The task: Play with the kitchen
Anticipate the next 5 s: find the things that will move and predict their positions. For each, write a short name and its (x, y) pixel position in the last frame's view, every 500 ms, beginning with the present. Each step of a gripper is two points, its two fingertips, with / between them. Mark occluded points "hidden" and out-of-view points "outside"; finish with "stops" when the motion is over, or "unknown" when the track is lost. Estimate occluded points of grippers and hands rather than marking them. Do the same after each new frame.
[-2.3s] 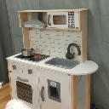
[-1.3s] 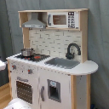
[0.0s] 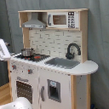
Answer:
gripper: (10, 45)/(13, 53) (13, 43)/(16, 51) (15, 42)/(17, 50) (15, 42)/(16, 50) (16, 43)/(16, 51) (17, 44)/(16, 52) (18, 46)/(16, 53) (21, 47)/(19, 53) (24, 48)/(21, 54) (25, 49)/(22, 54) (25, 49)/(23, 54)

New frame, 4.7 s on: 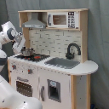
small steel pot: (28, 52) (28, 52) (28, 52) (28, 52) (28, 52) (28, 52) (28, 52) (29, 51) (31, 50) (33, 49) (36, 50)
gripper: (25, 49)/(22, 54) (25, 49)/(23, 54) (25, 49)/(23, 54) (25, 49)/(23, 54) (27, 52)/(25, 56) (26, 55)/(25, 56) (26, 55)/(26, 55) (28, 53)/(28, 53) (29, 51)/(29, 51) (32, 51)/(32, 51) (35, 51)/(35, 51)

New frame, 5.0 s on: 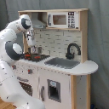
small steel pot: (36, 50) (37, 51) (38, 52) (39, 53) (41, 54) (42, 55) (43, 55) (45, 55) (48, 55) (53, 57) (57, 60)
gripper: (35, 51)/(35, 51) (36, 52)/(36, 52) (37, 53)/(37, 53) (38, 54)/(38, 54) (40, 56)/(40, 56) (41, 56)/(41, 56) (42, 57)/(42, 57) (43, 58)/(43, 58) (46, 58)/(46, 58) (52, 60)/(52, 60) (57, 64)/(57, 64)

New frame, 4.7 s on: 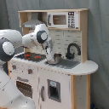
small steel pot: (56, 59) (58, 61) (59, 62) (58, 63) stops
gripper: (54, 62)/(54, 62) (57, 64)/(57, 64) (57, 66)/(57, 66) (57, 64)/(56, 66) (57, 61)/(56, 65) (58, 59)/(56, 62) (55, 54)/(53, 57) (49, 50)/(47, 53) (44, 47)/(43, 50) (44, 46)/(43, 48) (41, 43)/(40, 46)

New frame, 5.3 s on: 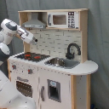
gripper: (38, 41)/(37, 44) (33, 39)/(33, 41) (29, 36)/(30, 38) (26, 34)/(29, 36) (25, 33)/(29, 35) (23, 32)/(28, 34) (21, 31)/(26, 32) (21, 30)/(26, 31) (21, 29)/(27, 31) (22, 29)/(29, 31) (24, 29)/(31, 31)

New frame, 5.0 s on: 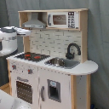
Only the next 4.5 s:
gripper: (24, 29)/(31, 31) (26, 29)/(33, 31) (31, 28)/(39, 29) (34, 27)/(42, 28) (38, 26)/(46, 26) (41, 24)/(49, 25) (44, 25)/(52, 25) (46, 24)/(53, 24) (46, 24)/(53, 24) (49, 24)/(49, 24)

